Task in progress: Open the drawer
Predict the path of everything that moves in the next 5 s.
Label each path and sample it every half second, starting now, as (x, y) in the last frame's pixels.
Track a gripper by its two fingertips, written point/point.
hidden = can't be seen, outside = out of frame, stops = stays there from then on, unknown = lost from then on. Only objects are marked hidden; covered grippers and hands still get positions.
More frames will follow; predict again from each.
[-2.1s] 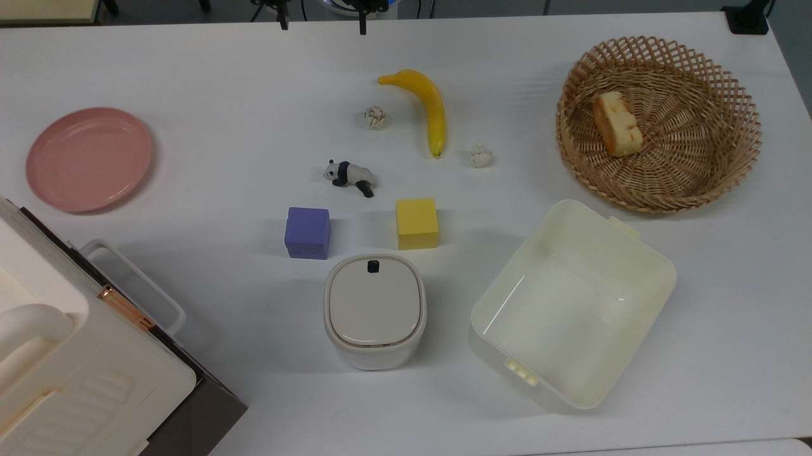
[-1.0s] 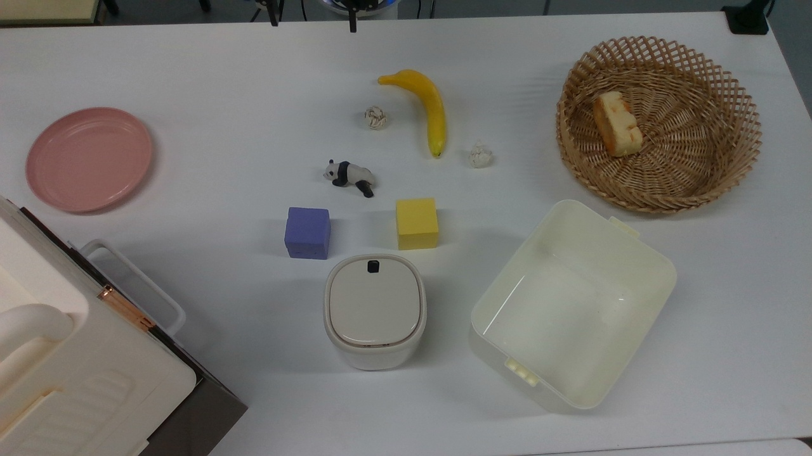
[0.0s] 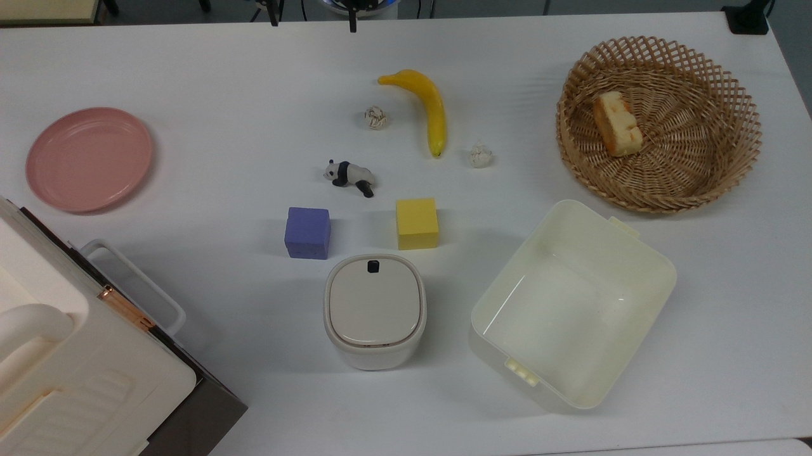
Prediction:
gripper: (279, 22)/(351, 27) (279, 22)/(351, 27) (279, 22)/(351, 27) (279, 23)/(351, 26) (279, 23)/(351, 26) (280, 23)/(351, 27) (283, 48)/(352, 36) (244, 135)/(309, 114) (175, 186)/(240, 164) (122, 239)/(183, 218) (127, 263)/(183, 241)

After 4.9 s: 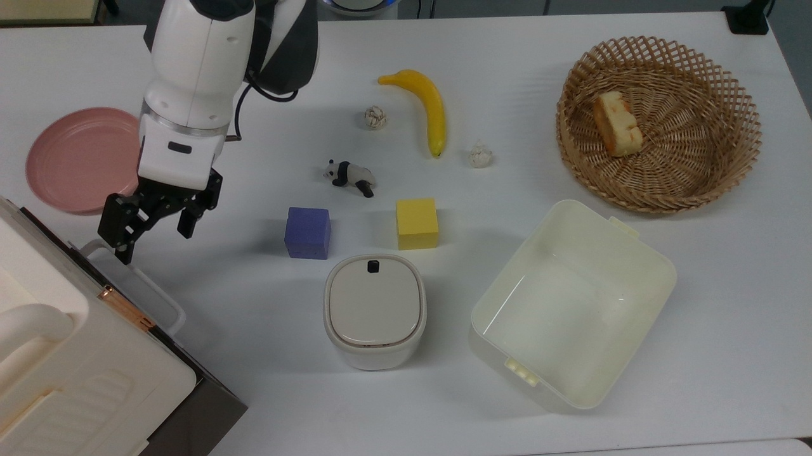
wooden drawer with white handle: (66, 350) (66, 350) (66, 350) (70, 347) (72, 345) (92, 326) (122, 297) (142, 277) stops
gripper: (125, 258)/(182, 236) (137, 280)/(185, 258) (133, 282)/(179, 262) (139, 281)/(161, 272) (142, 279)/(152, 275) (158, 265)/(167, 262) (194, 231)/(202, 228) (213, 209)/(223, 206) (186, 192)/(239, 181) (230, 157)/(295, 152) (265, 115)/(333, 115)

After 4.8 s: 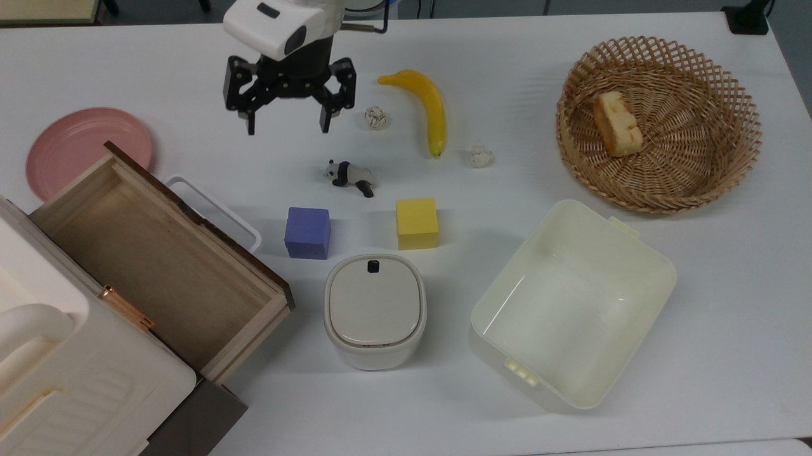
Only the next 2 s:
gripper: (253, 131)/(320, 130) (282, 102)/(350, 102) (287, 70)/(357, 70) (284, 52)/(355, 55) (280, 32)/(351, 36)

